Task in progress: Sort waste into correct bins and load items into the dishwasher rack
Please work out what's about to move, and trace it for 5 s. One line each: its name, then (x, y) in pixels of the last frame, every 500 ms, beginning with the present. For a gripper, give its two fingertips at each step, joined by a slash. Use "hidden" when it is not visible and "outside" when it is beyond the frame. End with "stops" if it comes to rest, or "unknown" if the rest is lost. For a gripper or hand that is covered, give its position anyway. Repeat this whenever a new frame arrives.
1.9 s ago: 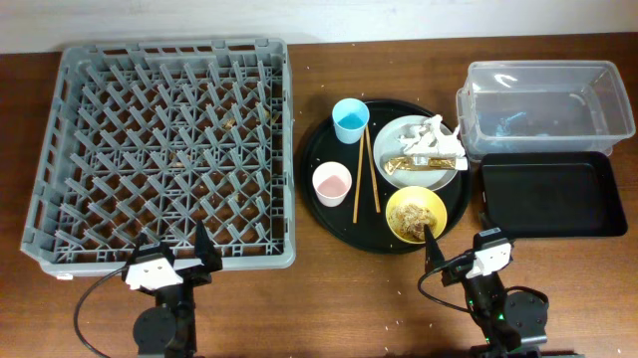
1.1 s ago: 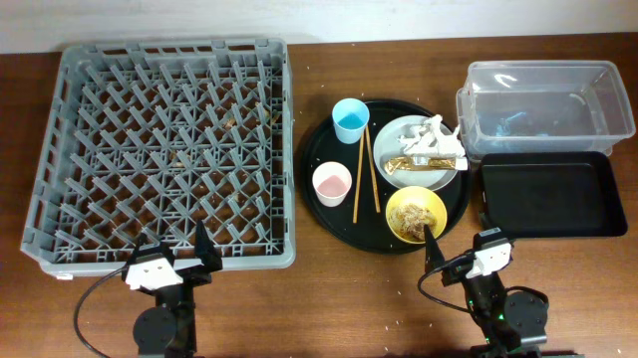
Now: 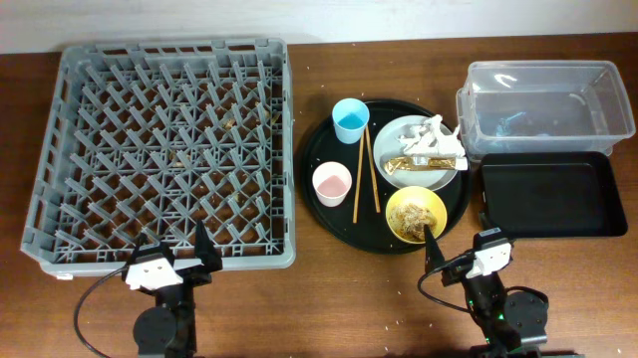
crumpled white napkin: (432, 138) (432, 138) (432, 138) (432, 138) (432, 138) (432, 138) (432, 141) (438, 134) (496, 119) (524, 111) hidden
gold wrapper: (426, 163) (426, 163) (426, 163) (426, 163) (426, 163) (426, 163) (423, 163) (438, 152) (482, 128) (508, 109) hidden
robot's left gripper: (146, 235)/(198, 221) (146, 235)/(198, 221) (152, 231)/(204, 221) (113, 213)/(179, 208) (125, 165)/(189, 156) (150, 166)/(206, 156) (157, 168)/(211, 159) stops
robot's right gripper: (426, 226)/(476, 212) (426, 226)/(476, 212) (427, 224)/(478, 209) (463, 184)/(531, 164) (419, 113)/(470, 95) (416, 136)/(446, 152) (415, 149)/(431, 160) (442, 117)/(442, 117) (544, 78)/(545, 79) (529, 53)/(575, 84) (381, 184)/(420, 188)

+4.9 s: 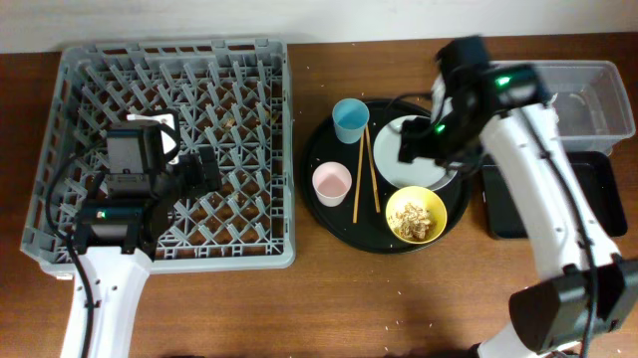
yellow bowl: (416, 215) (416, 215) (422, 213) (498, 172) (524, 172) (547, 170) (550, 163) (513, 161) (447, 182) (422, 224) (408, 219)
food scraps: (413, 221) (413, 221) (420, 220) (501, 178) (521, 193) (538, 207) stops
robot's right gripper: (400, 156)/(441, 162) (377, 223)/(398, 222) (394, 220)/(394, 220) (474, 159)/(474, 159) (519, 144)/(519, 145) (565, 151)/(565, 151) (574, 144)/(573, 144) (564, 147)/(563, 147) (403, 190)/(403, 190) (394, 221)/(394, 221) (357, 190)/(379, 189)

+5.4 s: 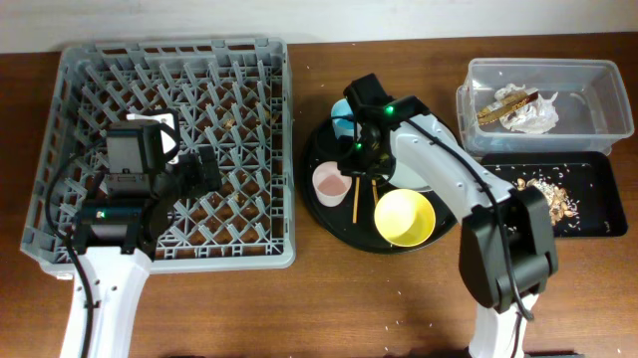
pink cup: (332, 184) (334, 155) (322, 144) (309, 143) (296, 144) (285, 150) (283, 143) (279, 148) (276, 160) (290, 143) (290, 133)
robot's left gripper: (157, 168)/(211, 159) (179, 169)/(230, 162) (283, 168)/(294, 157) (285, 166)/(284, 156) (288, 165)/(291, 158) (259, 152)/(253, 141) (276, 158)/(271, 147) (275, 157)/(270, 147) (269, 151)/(266, 145) (266, 149)/(263, 141) (274, 154)/(269, 142)
robot's right gripper: (342, 171)/(353, 173) (347, 173)/(348, 173) (342, 139)/(342, 139) (300, 155)/(300, 155) (289, 155)/(295, 157) (280, 155)/(280, 155) (278, 150)/(278, 150) (278, 149)/(278, 149) (268, 164)/(270, 164) (274, 153)/(275, 153) (289, 128)/(290, 128)

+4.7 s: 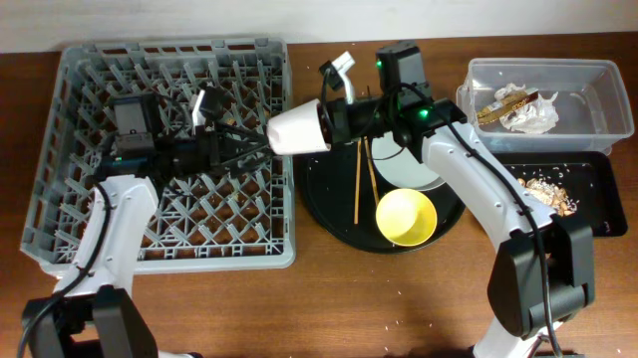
pink cup: (298, 128) (285, 135) (280, 138) (278, 140) (279, 144) (278, 144) (273, 140) (272, 134) (271, 130) (271, 131) (275, 133)
robot's left gripper: (271, 153)/(266, 141) (274, 155)/(268, 141) (273, 154)/(269, 143) (273, 153)/(268, 143) (273, 151)/(268, 142) (273, 151)/(268, 142) (273, 152)/(268, 141) (273, 152)/(268, 141) (272, 150)/(268, 143) (265, 138)/(261, 131) (269, 142)/(264, 131)
robot's right gripper: (293, 132)/(293, 132) (281, 134)/(282, 134) (273, 141)/(273, 141) (271, 146)/(273, 146) (271, 152)/(274, 153) (268, 145)/(271, 145) (264, 134)/(267, 134) (266, 130)/(268, 130) (270, 134)/(271, 134) stops

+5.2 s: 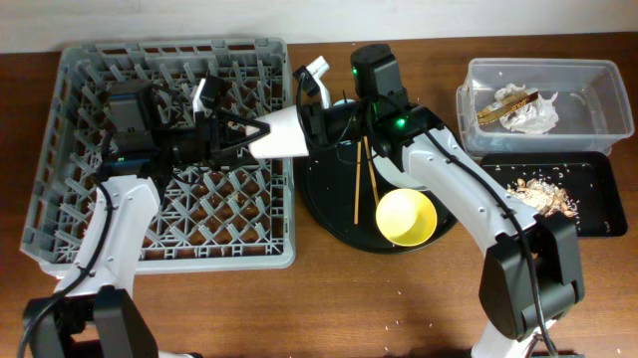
pink cup: (278, 134) (266, 121) (256, 94) (250, 85) (248, 134) (258, 179) (259, 188) stops
robot's left gripper: (272, 143)/(268, 131) (255, 135)/(250, 124) (246, 102)/(244, 101) (237, 92)/(238, 81) (218, 146)/(237, 133) (237, 184)/(267, 183) (234, 196)/(271, 195) (237, 154)/(277, 154) (317, 114)/(355, 119) (318, 122)/(352, 126) (240, 105)/(278, 100)
robot's right gripper: (266, 138)/(271, 139) (318, 102)/(326, 112) (353, 138)/(381, 152) (362, 149)/(396, 161) (364, 151)/(398, 162) (364, 154)/(399, 166) (367, 156)/(402, 168) (373, 137)/(411, 147) (459, 128)/(511, 150) (417, 103)/(464, 119) (367, 99)/(396, 112)

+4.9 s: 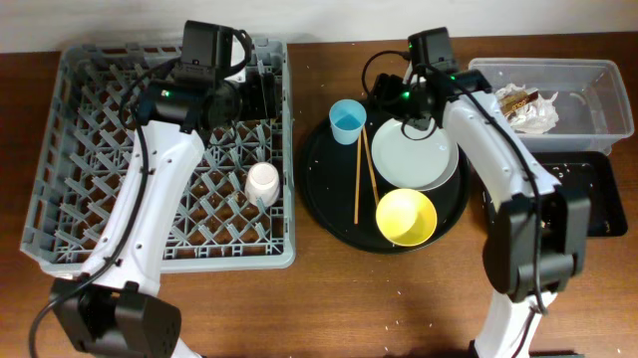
blue cup: (347, 121) (349, 123) (360, 116) (378, 102) (316, 99) (275, 113) (278, 111) (260, 112) (234, 114) (260, 122) (262, 140)
robot's left gripper: (239, 101)/(278, 96) (238, 114)/(276, 109) (237, 117)/(276, 112) (260, 125)/(299, 115) (274, 119)/(281, 108) (279, 121)/(278, 109) (278, 120)/(277, 112) (266, 125)/(277, 121) (216, 125)/(248, 126) (242, 120)/(270, 122) (237, 134)/(281, 138)
robot's right gripper: (368, 99)/(399, 112) (357, 121)/(366, 124) (365, 137)/(365, 137) (393, 108)/(393, 108) (329, 100)/(329, 100) (290, 114)/(290, 114) (288, 114)/(289, 115) (335, 131)/(360, 141) (401, 170)/(441, 175) (409, 176)/(449, 180) (406, 175)/(450, 179)

